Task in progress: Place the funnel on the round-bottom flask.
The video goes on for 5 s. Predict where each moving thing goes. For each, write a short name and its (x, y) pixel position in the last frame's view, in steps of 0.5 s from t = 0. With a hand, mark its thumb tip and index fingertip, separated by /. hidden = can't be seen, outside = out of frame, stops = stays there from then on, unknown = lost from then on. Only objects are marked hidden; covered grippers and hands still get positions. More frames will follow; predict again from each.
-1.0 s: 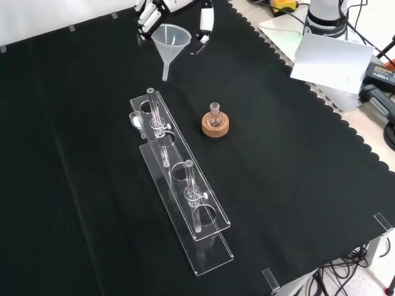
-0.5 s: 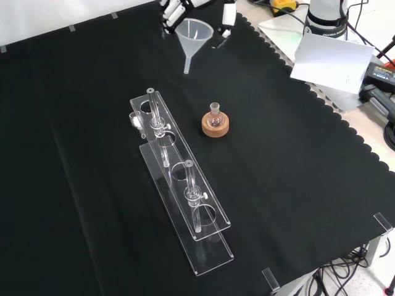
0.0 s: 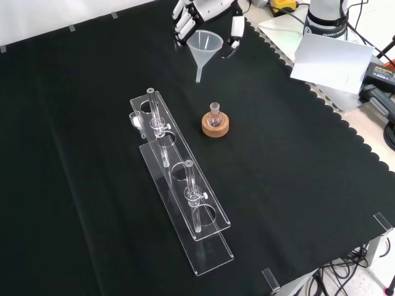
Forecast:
translucent plastic funnel: (203, 50) (207, 67) (210, 74) (215, 75) (217, 76) (217, 78) (216, 81) (214, 83) (214, 87) (215, 89) (214, 91)
white robot hand: (225, 56)/(178, 46) (226, 73)/(183, 65) (228, 80)/(188, 75) (233, 81)/(192, 76) (235, 81)/(195, 76) (235, 84)/(195, 79) (234, 86)/(194, 83) (232, 88)/(193, 86) (232, 92)/(193, 90) (233, 93)/(194, 92) (232, 96)/(193, 94)

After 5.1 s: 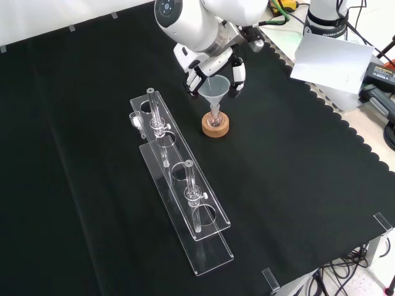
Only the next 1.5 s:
white robot hand: (231, 96)/(193, 95) (230, 96)/(191, 96) (232, 97)/(190, 97) (241, 100)/(188, 95)

